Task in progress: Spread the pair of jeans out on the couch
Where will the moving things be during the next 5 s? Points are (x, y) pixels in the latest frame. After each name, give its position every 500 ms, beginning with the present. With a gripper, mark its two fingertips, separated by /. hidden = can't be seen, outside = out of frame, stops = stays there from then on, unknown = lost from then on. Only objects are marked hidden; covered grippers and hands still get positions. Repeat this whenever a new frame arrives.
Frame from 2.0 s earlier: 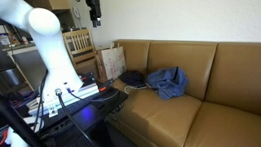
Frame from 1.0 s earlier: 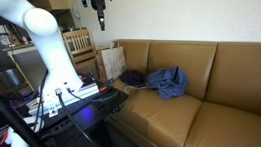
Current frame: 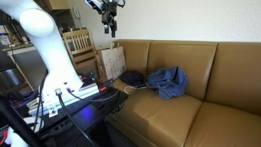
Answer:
gripper: (108, 33)/(113, 37) (122, 36)/(130, 37) (128, 41)/(138, 40) (142, 55)/(152, 49) (142, 58)/(151, 53) (151, 62)/(160, 56) (159, 64)/(168, 57) (163, 68)/(173, 61) (174, 71)/(184, 64) stops

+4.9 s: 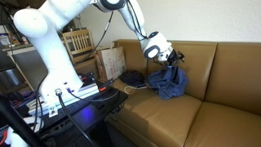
blue jeans: (168, 82) (168, 82) (168, 82) (168, 83) (168, 84) (177, 80) (189, 62) (188, 57) (193, 63) (214, 69) (208, 75)
dark navy garment: (133, 78) (133, 78) (133, 78) (133, 78) (133, 78) (133, 78) (133, 78) (133, 78) (133, 78) (137, 79) (139, 80)
gripper: (174, 69)/(183, 62) (176, 77)/(186, 71) (174, 76)/(185, 70) (178, 79)/(184, 75) (184, 81)/(185, 80) (211, 69)/(211, 68) (241, 18)/(242, 17) outside outside outside outside

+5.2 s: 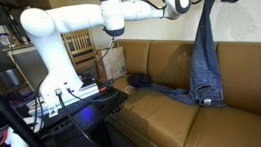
blue jeans: (198, 77) (193, 77) (189, 78) (186, 80) (182, 81) (177, 81) (174, 82) (173, 84) (171, 85) (168, 85) (163, 86)
gripper: outside outside (182, 11)/(182, 11) (174, 21)/(174, 21) (155, 32)/(156, 32) (147, 36)/(148, 36) (139, 41)/(139, 41) (135, 47)/(135, 47) (129, 55)/(129, 55) (123, 54)/(123, 54) (109, 66)/(110, 64)

